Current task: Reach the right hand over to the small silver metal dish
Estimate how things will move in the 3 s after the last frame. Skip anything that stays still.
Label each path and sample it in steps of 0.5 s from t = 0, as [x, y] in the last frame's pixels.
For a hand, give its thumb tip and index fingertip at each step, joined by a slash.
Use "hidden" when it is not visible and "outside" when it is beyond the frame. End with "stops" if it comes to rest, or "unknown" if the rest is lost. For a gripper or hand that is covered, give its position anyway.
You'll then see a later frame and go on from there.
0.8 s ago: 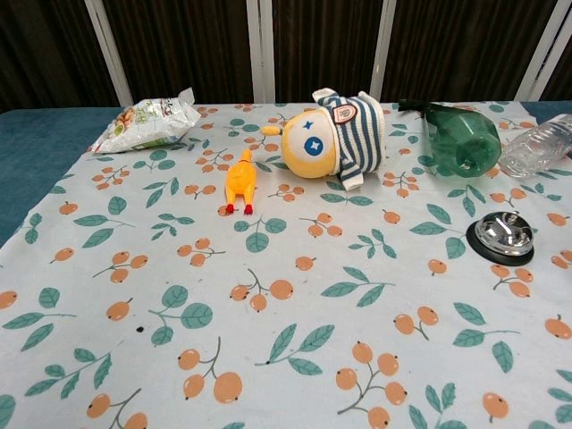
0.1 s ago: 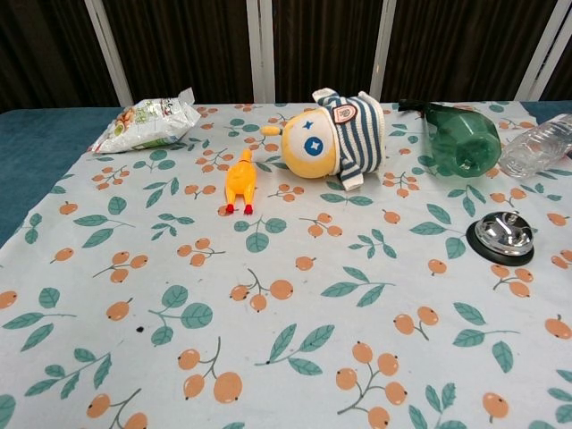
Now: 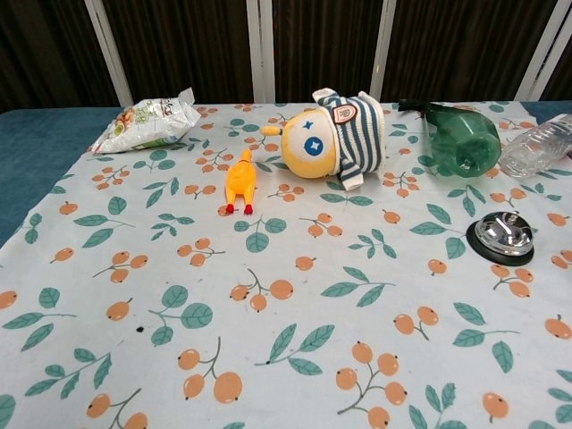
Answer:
right robot hand: outside [570, 147]/[537, 111] [524, 178]/[469, 147] [503, 200]/[450, 174] [500, 219]/[450, 194] [499, 228]/[449, 203] [535, 144]/[474, 113]

